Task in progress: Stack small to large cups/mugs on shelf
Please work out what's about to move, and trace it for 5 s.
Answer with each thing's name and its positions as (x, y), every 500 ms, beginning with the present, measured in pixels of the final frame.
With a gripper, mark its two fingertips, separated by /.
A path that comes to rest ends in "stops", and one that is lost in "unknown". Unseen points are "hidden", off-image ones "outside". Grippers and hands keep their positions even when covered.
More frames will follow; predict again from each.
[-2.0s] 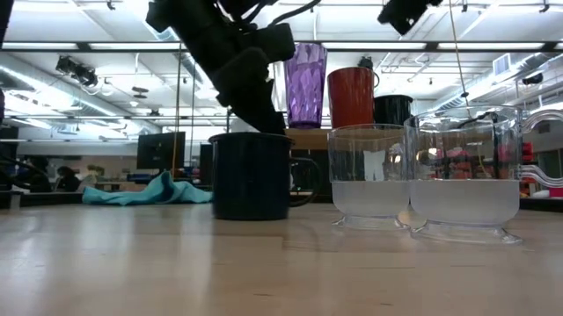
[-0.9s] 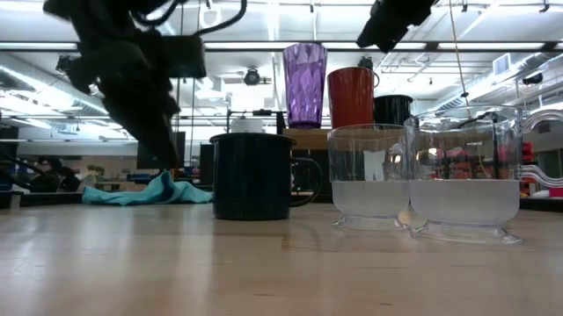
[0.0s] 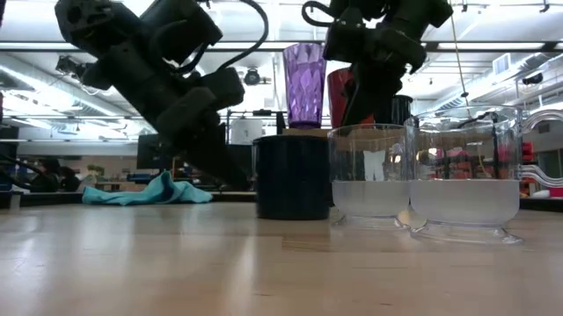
large dark blue enamel mug: (295, 177) (307, 177) (307, 177) (311, 177) (316, 172) (357, 134) (397, 100) (416, 91) (420, 92) (417, 96) (412, 100)
robot's left gripper: (250, 187)/(250, 187) (265, 181)/(265, 180) (275, 180)/(275, 180) (280, 173)/(281, 172) (278, 174)/(278, 173) (268, 162)/(268, 161) (269, 160)/(269, 160) stops
robot's right gripper: (347, 129)/(341, 134) (362, 144)/(355, 148) (365, 164)/(357, 167) (353, 173)/(347, 174) (352, 172)/(350, 172) (389, 126)/(386, 128) (441, 95)/(437, 98) (450, 86)/(448, 87) (451, 76)/(450, 77) (435, 83)/(434, 84) (436, 90)/(436, 91)

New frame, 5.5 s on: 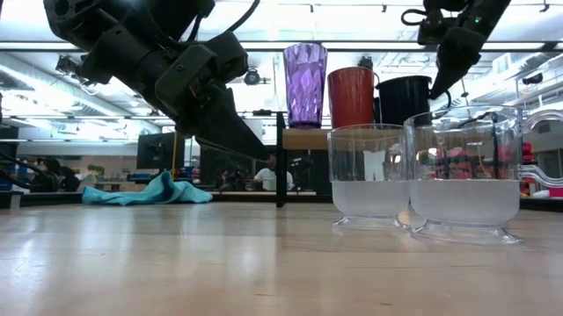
robot's left gripper: (272, 155)/(272, 155) (271, 156)/(272, 155) (271, 156)/(272, 155) (271, 156)/(271, 155) (271, 155)/(271, 155) (271, 155)/(271, 155) (259, 141)/(259, 141) stops
robot's right gripper: (432, 97)/(431, 98) (429, 103)/(429, 104) (431, 104)/(431, 105) (431, 104)/(432, 105) (429, 95)/(431, 97) (434, 96)/(435, 98) (442, 73)/(441, 80) (445, 97)/(441, 99) (434, 100)/(434, 100) stops

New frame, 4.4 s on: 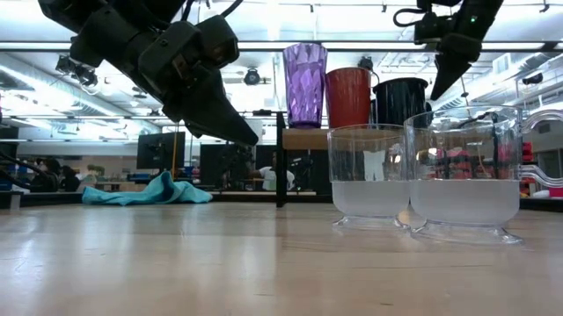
robot's left gripper: (259, 140)/(259, 140) (259, 141)/(259, 140) (259, 140)/(259, 140) (259, 141)/(259, 140) (259, 141)/(259, 140) (257, 140)/(257, 139) (243, 72)/(243, 72) (258, 83)/(259, 83) (261, 81)/(261, 81) stops
robot's right gripper: (434, 99)/(434, 100) (436, 101)/(434, 101) (433, 107)/(434, 106) (437, 106)/(439, 105) (441, 97)/(441, 101) (436, 79)/(432, 81) (439, 100)/(435, 101) (430, 103)/(427, 101) (420, 98)/(420, 97) (417, 73)/(417, 75) (402, 31)/(403, 34)

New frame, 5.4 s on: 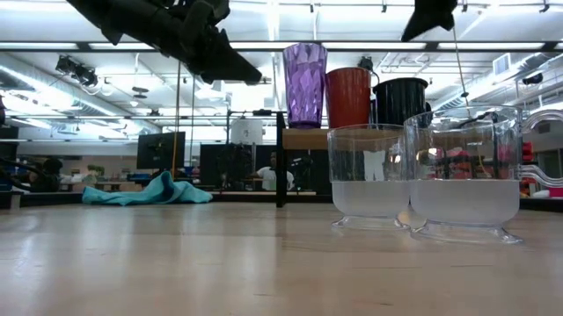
robot's right gripper: (402, 40)/(402, 41) (398, 68)/(398, 68) (396, 78)/(396, 78) (400, 85)/(400, 85) (398, 84)/(398, 84) (398, 84)/(398, 84) (397, 83)/(397, 84) (391, 90)/(391, 90) (391, 98)/(391, 98) (391, 98)/(391, 98) (381, 85)/(381, 85)

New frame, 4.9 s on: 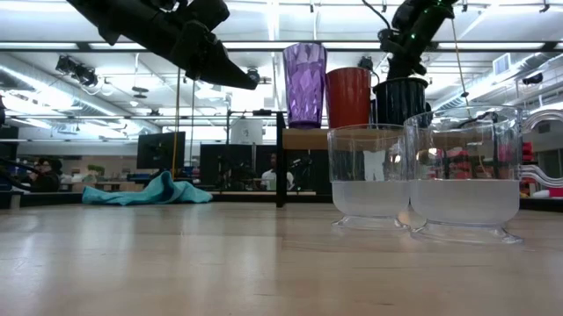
robot's right gripper: (385, 89)/(385, 89) (380, 85)/(380, 85) (384, 96)/(384, 97) (380, 103)/(380, 103) (380, 103)/(380, 104) (380, 106)/(380, 107) (381, 107)/(382, 108) (381, 107)/(381, 108) (381, 107)/(381, 107) (382, 103)/(382, 103) (384, 111)/(383, 111)

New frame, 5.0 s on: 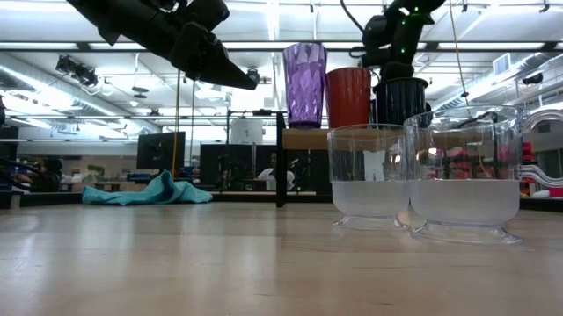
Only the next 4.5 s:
robot's right gripper: (384, 111)/(383, 111) (384, 119)/(384, 119) (383, 119)/(383, 119) (383, 119)/(383, 118) (382, 119)/(382, 118) (382, 119)/(382, 118) (384, 117)/(385, 117) (384, 107)/(385, 107) (381, 77)/(381, 79) (389, 72)/(387, 76)

